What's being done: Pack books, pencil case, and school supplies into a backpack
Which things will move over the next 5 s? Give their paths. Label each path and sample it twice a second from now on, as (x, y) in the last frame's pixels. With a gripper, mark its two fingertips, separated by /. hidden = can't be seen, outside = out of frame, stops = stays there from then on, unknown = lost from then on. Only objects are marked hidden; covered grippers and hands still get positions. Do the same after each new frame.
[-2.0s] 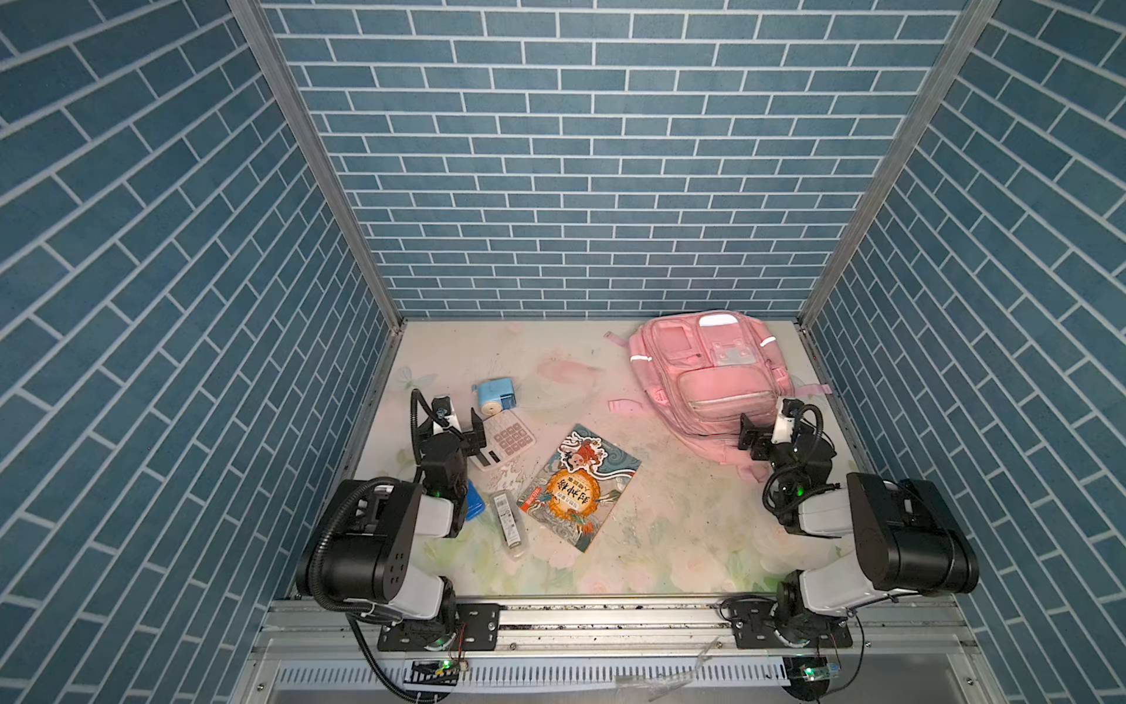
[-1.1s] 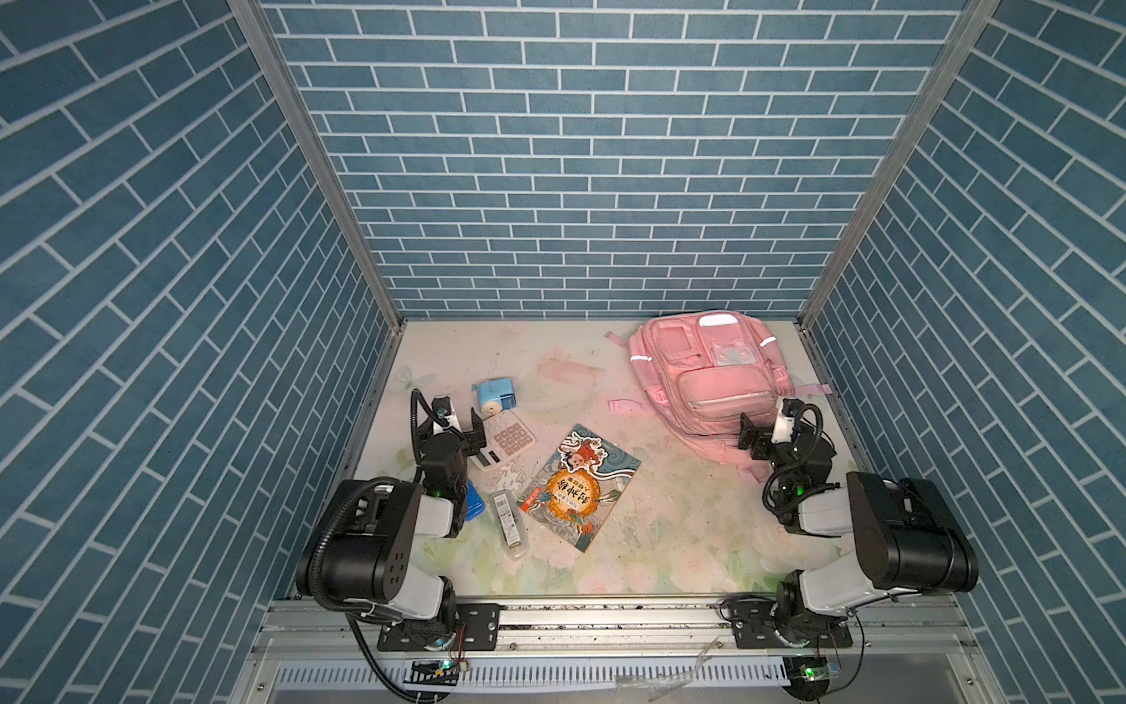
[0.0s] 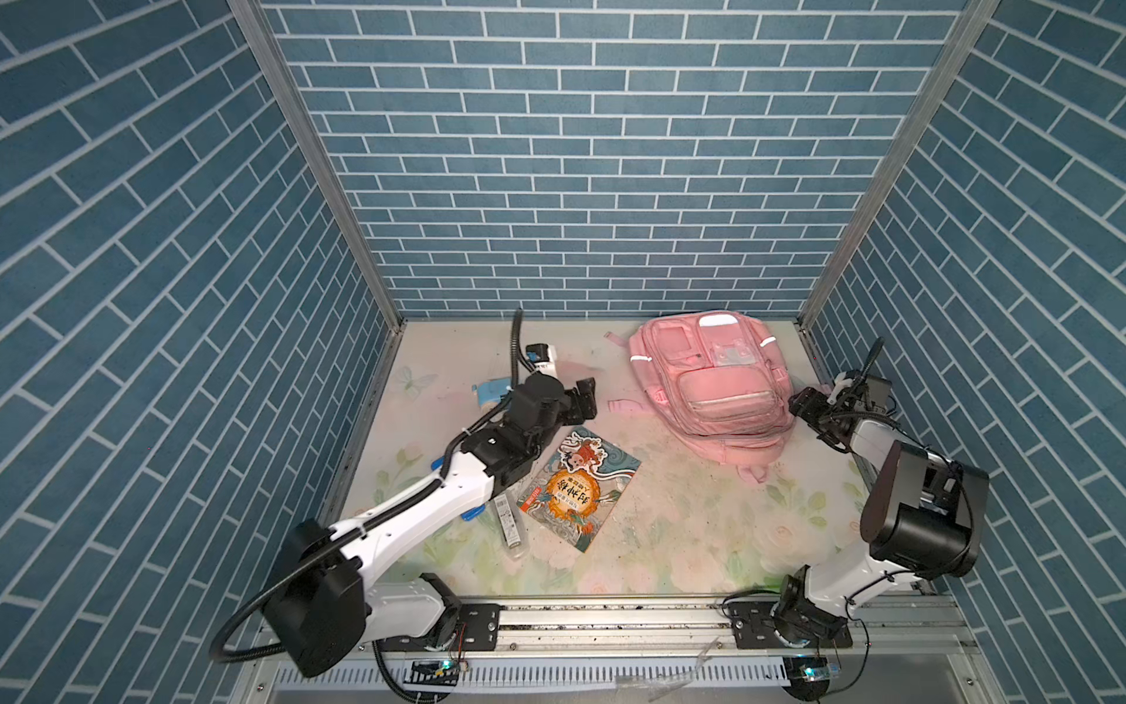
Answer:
pink backpack: (711, 384) (705, 392) (689, 394) (673, 392) stops
left gripper: (593, 389)/(596, 410) (640, 386)/(643, 406) (675, 371)/(675, 391) (699, 368)/(694, 389) (714, 387)/(706, 407) (726, 407)/(716, 424) (733, 420)/(723, 436) (734, 390)/(722, 408) (711, 337)/(700, 357) (713, 358)/(702, 378) (724, 388)/(718, 406)
right gripper: (788, 403)/(800, 391) (758, 433)/(769, 425) (722, 444)/(732, 437) (716, 438)/(726, 429) (740, 434)/(750, 423) (750, 439)/(760, 428) (753, 444)/(764, 433) (751, 444)/(764, 433) (759, 422)/(774, 419) (751, 419)/(766, 414) (725, 430)/(738, 421)

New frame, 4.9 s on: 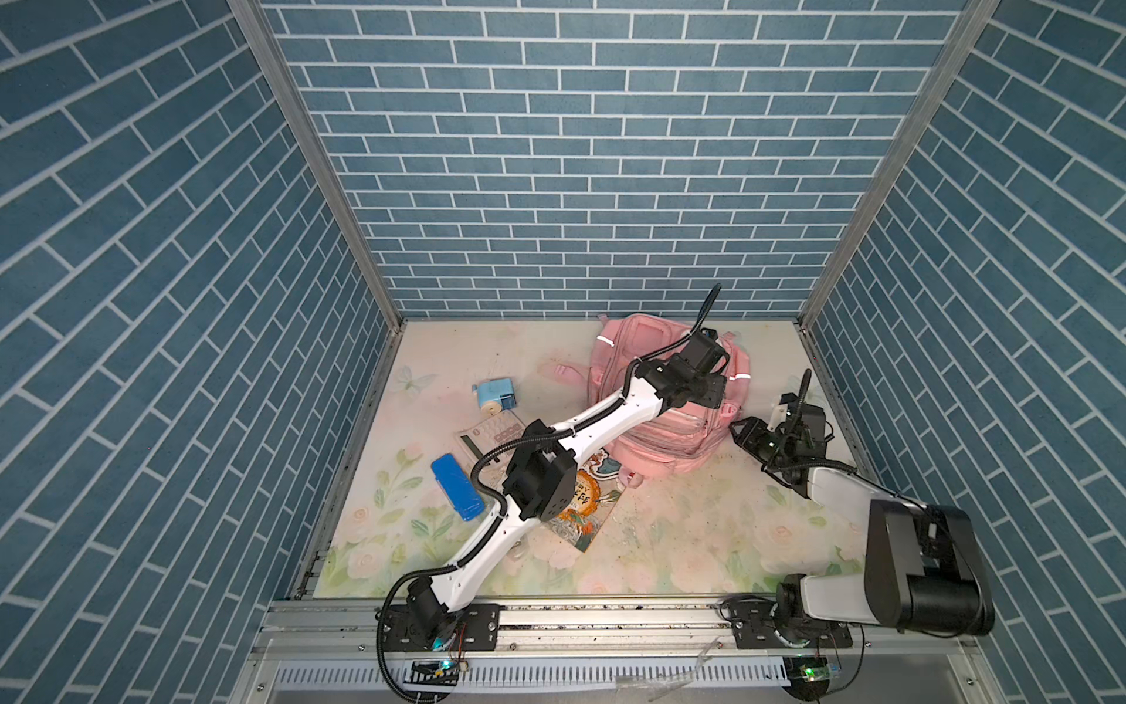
left gripper: (725, 389)/(718, 407) (723, 385)/(718, 403) (718, 405)/(707, 422) (723, 431)/(709, 447) (718, 410)/(707, 428) (716, 419)/(704, 435) (713, 424)/(702, 438) (711, 422)/(702, 435) (707, 419)/(698, 433) (706, 408)/(693, 424) (702, 410)/(690, 424)

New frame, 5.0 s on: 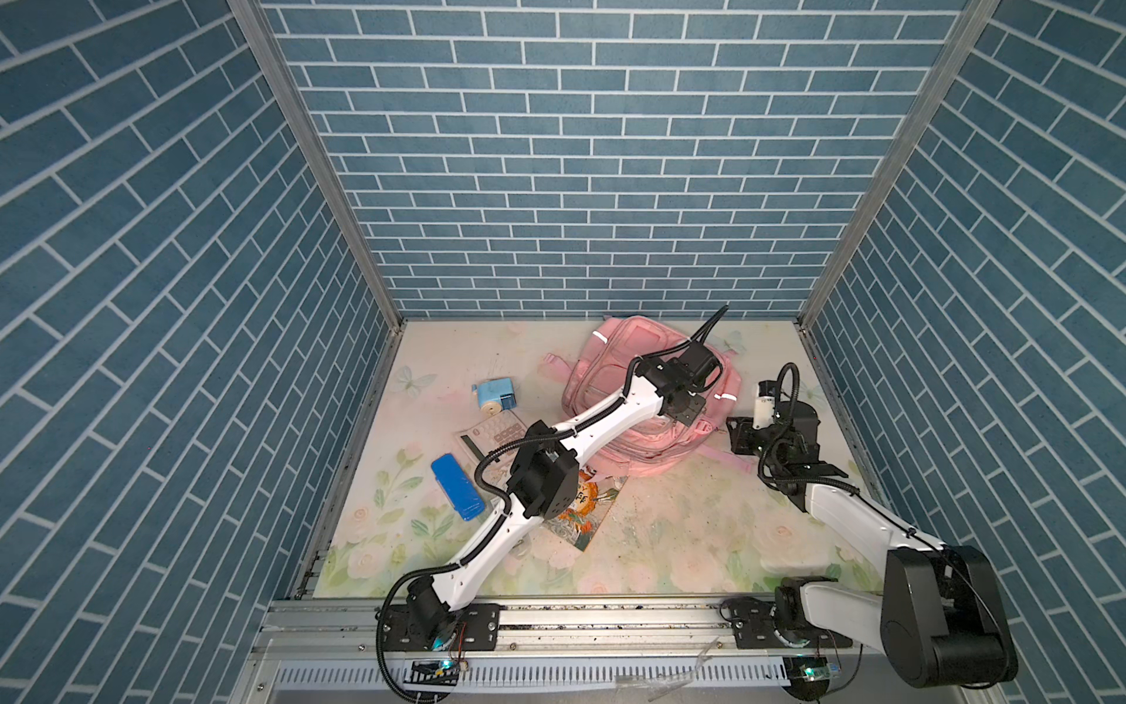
left gripper: (702, 410)/(690, 424) (695, 400)/(686, 411) (693, 388)/(686, 397) (690, 377)/(683, 386) (683, 364)/(676, 373) (683, 364)/(676, 373) (686, 361)/(679, 370) (688, 361)/(681, 370) (692, 361)/(685, 370) (700, 368)/(693, 377) (700, 370)/(693, 379)
right gripper: (727, 421)/(742, 419) (721, 424)/(738, 414) (720, 426)/(739, 413) (723, 428)/(741, 416) (725, 428)/(742, 417) (720, 414)/(737, 403) (721, 415)/(734, 407) (720, 415)/(732, 408) (705, 421)/(716, 415) (699, 427)/(709, 422) (690, 432)/(701, 427)

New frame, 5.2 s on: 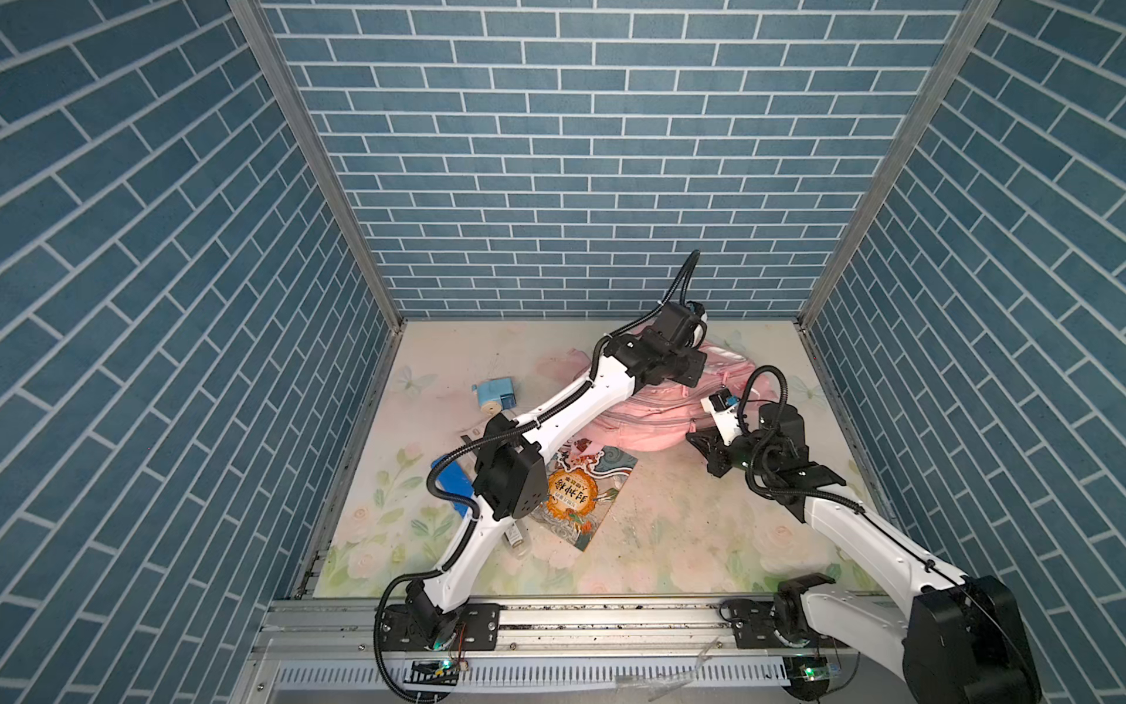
pink backpack: (670, 392) (673, 392) (678, 392) (675, 392) (674, 392) (674, 392) (676, 388) (681, 382) stops
left gripper: (700, 371)/(693, 380) (698, 395)/(688, 406) (690, 426)/(673, 441) (702, 438)/(686, 451) (704, 443)/(689, 455) (704, 442)/(692, 452) (698, 429)/(690, 438) (692, 400)/(685, 408) (701, 374)/(694, 383) (708, 364)/(704, 372) (708, 363)/(705, 372)
right gripper: (686, 435)/(697, 429) (710, 439)/(718, 434) (718, 442)/(725, 438) (717, 442)/(724, 439) (716, 444)/(723, 440) (715, 445)/(722, 441) (714, 440)/(721, 435) (713, 423)/(720, 418) (719, 389)/(726, 385) (714, 402)/(721, 398) (733, 403)/(740, 399)

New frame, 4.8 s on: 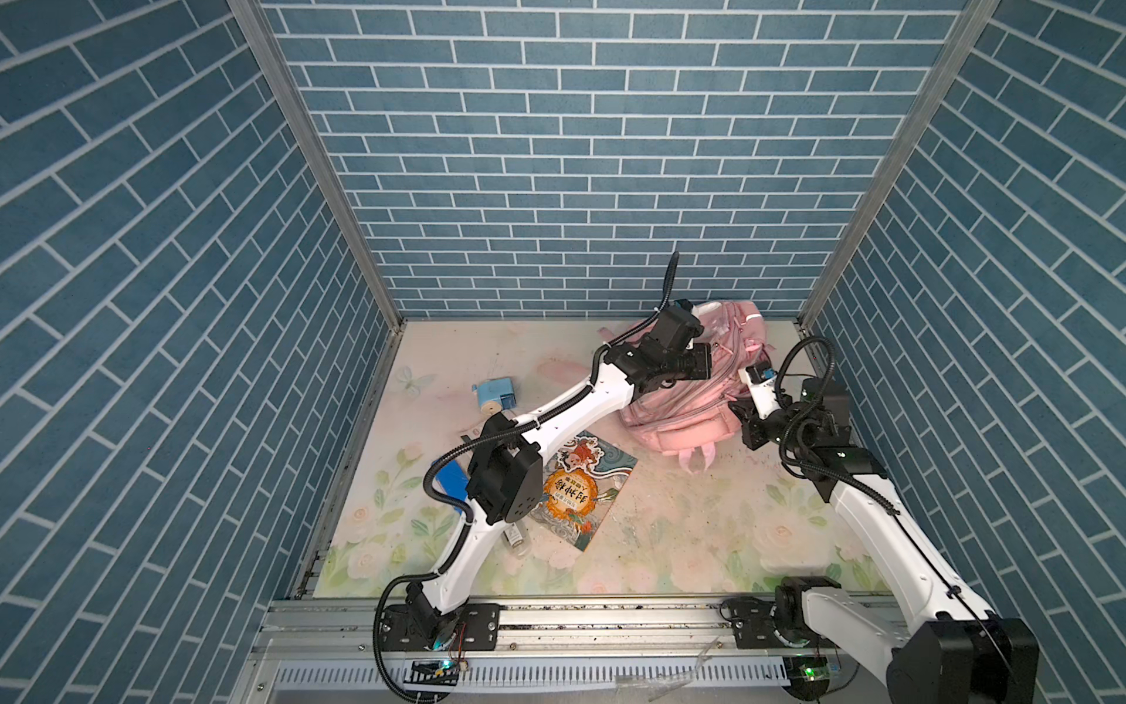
pink backpack: (691, 380) (683, 389) (677, 392) (684, 384) (688, 380) (697, 366) (700, 359) (695, 368) (690, 375) (684, 391) (684, 400)
left gripper: (709, 363)/(706, 371) (707, 364)/(704, 373) (704, 361)/(700, 370) (711, 350)/(708, 359) (718, 346)/(715, 354) (718, 334)/(714, 343) (718, 324)/(714, 333) (723, 329)/(720, 338) (720, 334)/(716, 343) (728, 354)/(725, 364) (700, 396)/(688, 414)
right gripper: (728, 403)/(735, 400) (739, 403)/(746, 398) (714, 415)/(721, 410) (694, 430)/(702, 424) (677, 439)/(684, 434) (709, 428)/(716, 422) (706, 421)/(713, 417) (677, 435)/(684, 429) (679, 429)/(686, 426) (681, 456)/(688, 451) (690, 468)/(697, 465)

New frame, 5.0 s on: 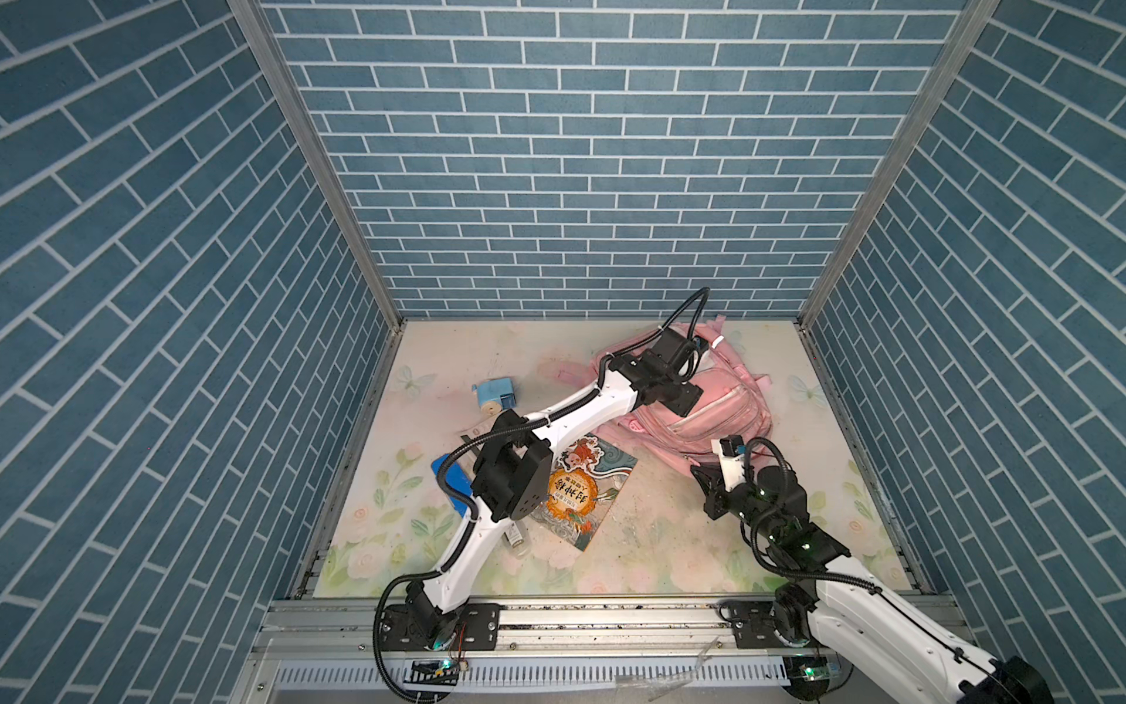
pink backpack: (684, 400) (683, 400) (679, 398) (682, 393) (690, 386) (697, 380) (709, 385) (716, 394) (713, 397) (709, 400) (696, 401)
left gripper: (700, 396)/(688, 414) (714, 438)/(698, 452) (727, 441)/(714, 455) (729, 426)/(718, 440) (723, 401)/(716, 412) (721, 382)/(716, 392) (728, 368)/(725, 378) (734, 366)/(730, 377) (727, 371)/(722, 381) (720, 376)/(714, 386) (703, 397)/(693, 409)
right gripper: (690, 468)/(697, 465) (691, 472)/(698, 468) (691, 474)/(698, 471) (692, 466)/(699, 462) (693, 450)/(700, 446) (688, 438)/(695, 435) (670, 433)/(677, 429) (653, 421)/(662, 415) (663, 417)/(672, 412) (673, 414)/(683, 409) (693, 406)/(708, 398)

